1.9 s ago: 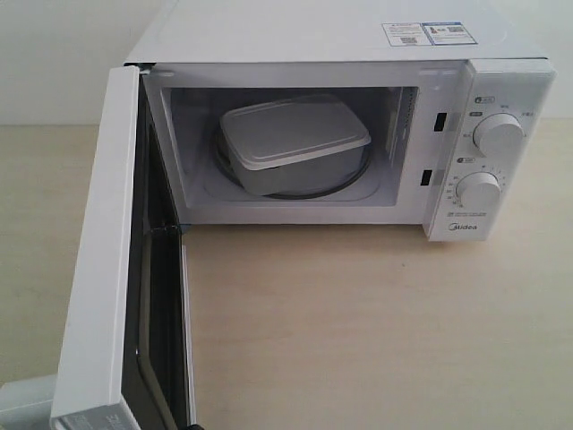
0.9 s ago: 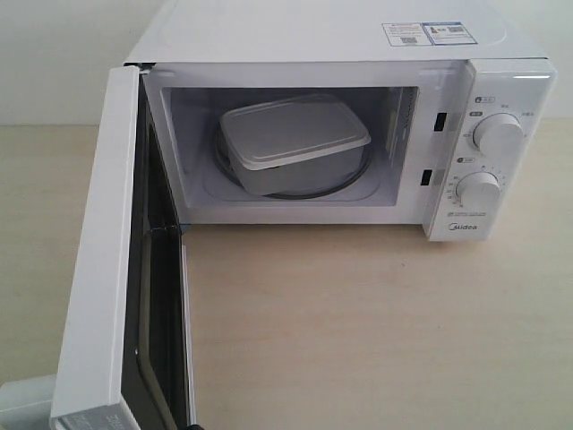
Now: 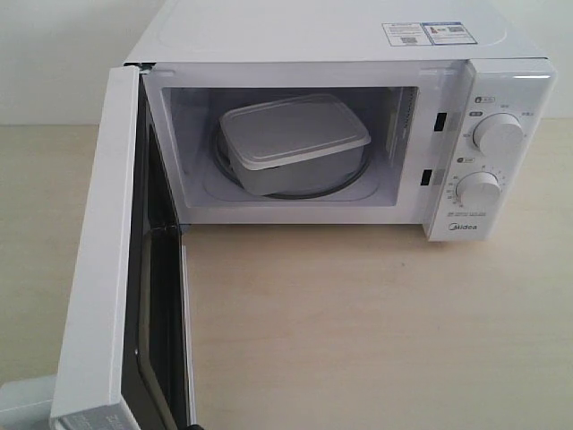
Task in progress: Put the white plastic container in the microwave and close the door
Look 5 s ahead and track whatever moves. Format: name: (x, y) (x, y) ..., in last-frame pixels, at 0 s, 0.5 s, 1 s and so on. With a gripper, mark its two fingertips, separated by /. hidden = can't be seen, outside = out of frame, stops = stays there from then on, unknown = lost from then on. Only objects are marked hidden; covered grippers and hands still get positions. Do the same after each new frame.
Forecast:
white microwave door: (124, 273) (124, 273) (124, 273) (124, 273) (124, 273) (135, 274) (182, 274) (273, 249) (298, 204) (304, 172) (301, 161)
robot's left gripper: outside outside outside outside outside (78, 260)/(80, 260) (125, 237)/(127, 237) (223, 196)/(226, 197) (267, 160)/(270, 161) (269, 133)/(272, 133) (265, 126)/(268, 127)
robot's right gripper: outside outside outside outside outside outside outside outside outside (544, 188)/(544, 188) (410, 196)/(410, 196)

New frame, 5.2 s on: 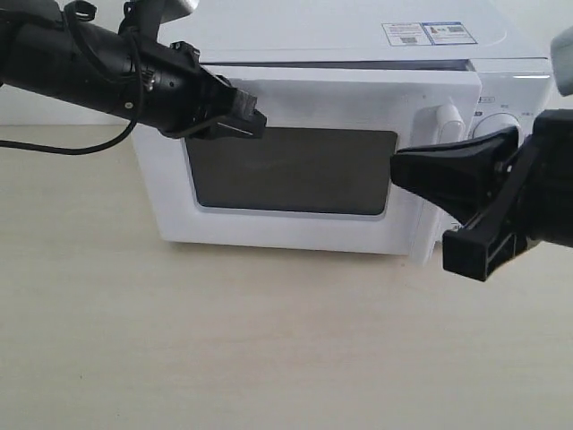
robot's left gripper: (264, 125)/(267, 125) (135, 139)/(138, 140) (38, 165)/(42, 166) (43, 195)/(46, 196) (42, 197)/(45, 199) (41, 198)/(45, 199) (40, 198)/(44, 200) (36, 194)/(39, 196) stops
robot's right gripper: (395, 162)/(395, 162) (439, 131)/(439, 131) (423, 97)/(423, 97) (416, 99)/(416, 99) (401, 106)/(401, 106) (416, 87)/(416, 87) (443, 101)/(444, 101) (530, 154)/(530, 154) (569, 154)/(570, 154) (569, 155)/(569, 155) outside

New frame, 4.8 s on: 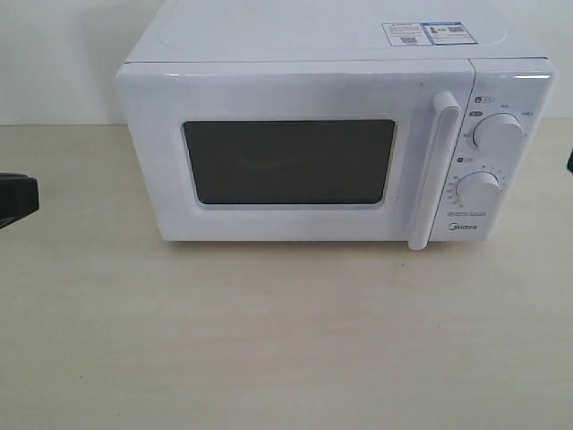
robot's left gripper: (35, 192)/(38, 194) (34, 191)/(38, 193) (34, 191)/(38, 193) (34, 191)/(38, 193) (34, 191)/(38, 193) (34, 191)/(38, 193) (34, 191)/(38, 193) (34, 191)/(38, 193) (34, 191)/(38, 193) (34, 190)/(37, 192) outside

